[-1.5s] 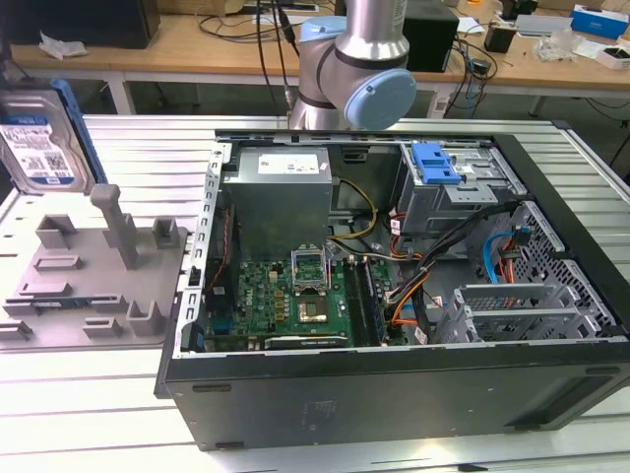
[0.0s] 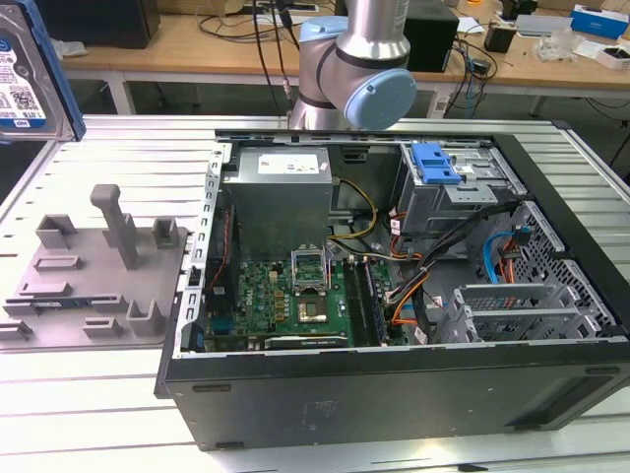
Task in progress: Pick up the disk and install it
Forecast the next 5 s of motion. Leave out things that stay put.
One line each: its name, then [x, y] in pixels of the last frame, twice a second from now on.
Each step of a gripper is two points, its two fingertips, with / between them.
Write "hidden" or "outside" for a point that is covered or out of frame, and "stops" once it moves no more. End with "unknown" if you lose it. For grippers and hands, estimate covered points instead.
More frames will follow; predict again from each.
hard disk in blue caddy: [15, 71] [21, 77] [26, 82] [32, 88] [38, 93] [50, 99] [73, 106] [94, 112] [114, 117] [140, 124] [170, 130]
gripper: outside outside outside outside outside [7, 59]/outside [35, 66]/[21, 79] [54, 71]/[40, 84] [80, 77]/[68, 90] [112, 83]/[101, 97] [145, 89]/[137, 104]

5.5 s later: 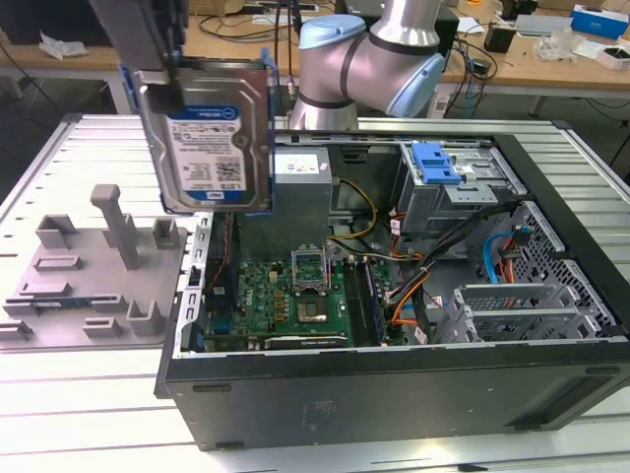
hard disk in blue caddy: [206, 137] [240, 146] [277, 155] [316, 167] [350, 177] [393, 190] [411, 196] [415, 197] [418, 197] stops
gripper: [172, 94]/[165, 110] [213, 103]/[208, 120] [245, 112]/[243, 130] [284, 124]/[283, 142] [320, 134]/[322, 154] [361, 145]/[367, 166] [389, 152]/[397, 174] stops

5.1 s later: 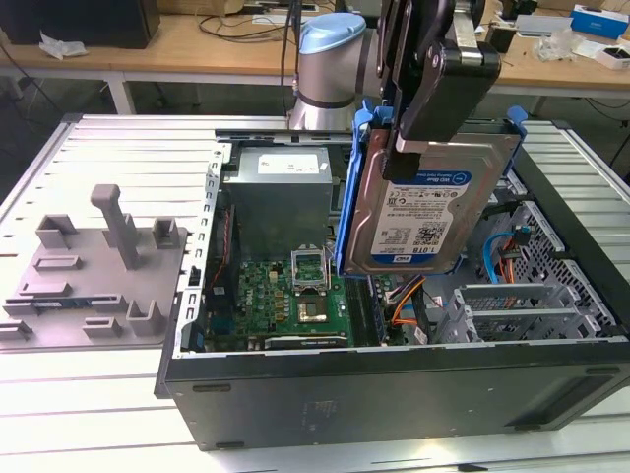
hard disk in blue caddy: [420, 198] [419, 195] [418, 193] [418, 193] [426, 193] [442, 195] [470, 198] [493, 201] [513, 203] [534, 204] [550, 205]
gripper: [390, 152]/[398, 174] [389, 148]/[397, 170] [389, 148]/[396, 170] [390, 148]/[397, 170] [396, 148]/[404, 171] [419, 149]/[428, 172] [445, 153]/[456, 175] [465, 157]/[478, 180] [489, 159]/[504, 182] [509, 160]/[526, 183] [532, 162]/[551, 185]

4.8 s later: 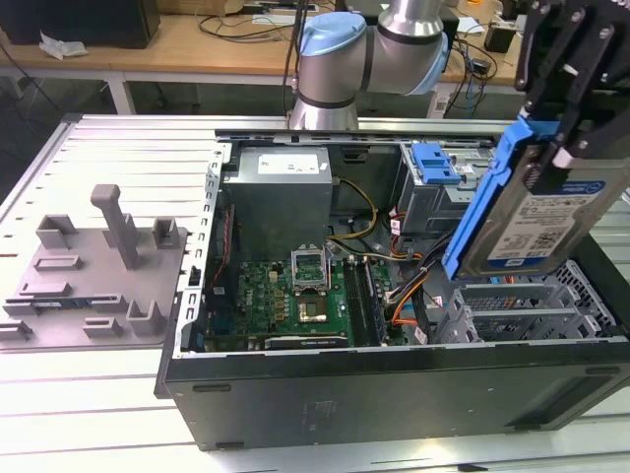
hard disk in blue caddy: [547, 205] [554, 206] [562, 206] [569, 207] [576, 208] [576, 209] [576, 209] [576, 211] [576, 213] [575, 215] [574, 219]
gripper: [523, 161]/[540, 184] [547, 163]/[566, 186] [552, 164]/[571, 187] [552, 164]/[572, 187] [553, 165]/[572, 188] [554, 165]/[572, 188] [554, 166]/[572, 189] [554, 168]/[573, 191] [553, 170]/[571, 193] [552, 173]/[571, 196] [551, 177]/[569, 201]

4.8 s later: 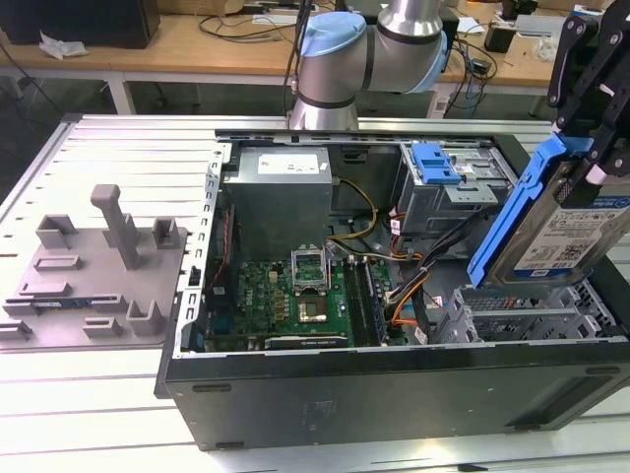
hard disk in blue caddy: [575, 217] [573, 223] [570, 229] [569, 232] [568, 235] [566, 239] [563, 243] [560, 248] [557, 253] [553, 258] [549, 264]
gripper: [552, 176]/[570, 199] [550, 182]/[568, 206] [548, 188]/[566, 212] [547, 192]/[564, 216] [546, 195]/[563, 219] [544, 199]/[561, 222] [541, 204]/[558, 228] [538, 209]/[554, 233] [534, 215]/[550, 239] [530, 222]/[545, 246] [526, 228]/[541, 252]

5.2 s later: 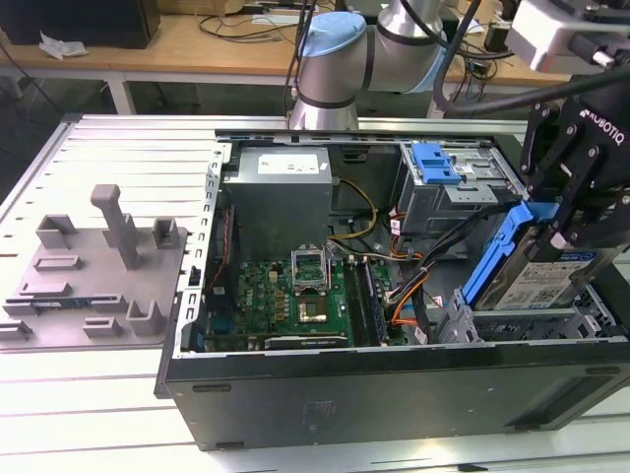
hard disk in blue caddy: [548, 266] [530, 289] [503, 320] stops
gripper: [525, 231]/[539, 255] [523, 234]/[539, 260] [520, 228]/[542, 264] [519, 228]/[541, 263] [519, 227]/[541, 263] [518, 226]/[540, 262] [516, 225]/[537, 260] [509, 213]/[530, 246] [498, 191]/[518, 217] [502, 189]/[519, 205] [509, 184]/[522, 195]

